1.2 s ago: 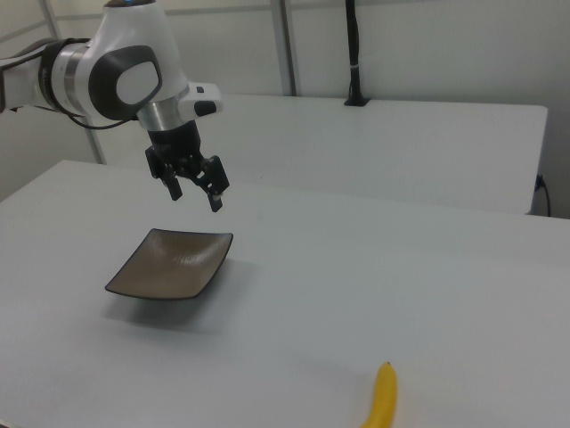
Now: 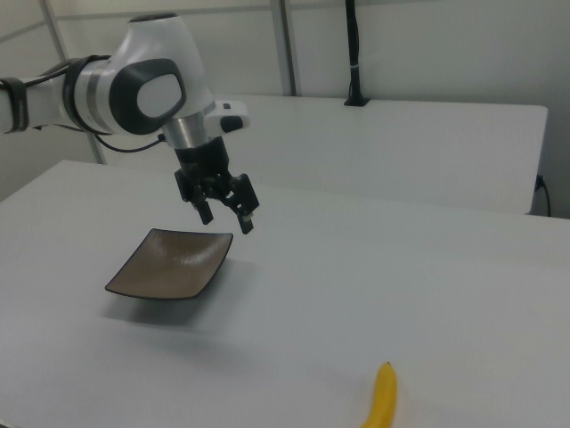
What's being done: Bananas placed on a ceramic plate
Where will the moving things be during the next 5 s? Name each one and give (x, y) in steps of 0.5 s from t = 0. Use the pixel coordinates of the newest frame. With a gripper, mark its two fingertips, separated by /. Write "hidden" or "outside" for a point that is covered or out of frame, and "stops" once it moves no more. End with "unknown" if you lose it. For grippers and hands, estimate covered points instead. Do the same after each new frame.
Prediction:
yellow banana: (380, 416) (380, 416) (380, 416) (380, 416) (380, 416) (376, 410) (350, 371) (324, 332) (291, 292) (235, 245) (198, 227)
gripper: (247, 232)/(210, 223) (304, 269)/(263, 256) (347, 330)/(302, 310) (365, 387)/(319, 364) outside/(336, 418) outside outside (347, 412)/(330, 399) (299, 312)/(285, 301) (237, 258)/(225, 249) (200, 243)/(189, 235)

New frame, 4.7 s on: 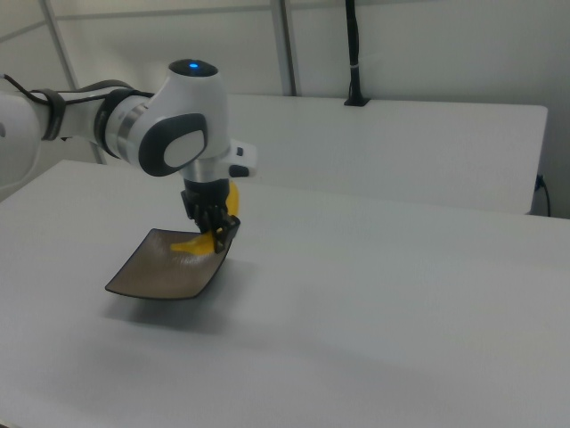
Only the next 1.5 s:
yellow banana: (217, 230) (188, 225) (188, 263) (186, 266)
gripper: (220, 252)/(209, 243) (192, 244)/(181, 236) (191, 247)/(167, 234) (196, 228)/(164, 215)

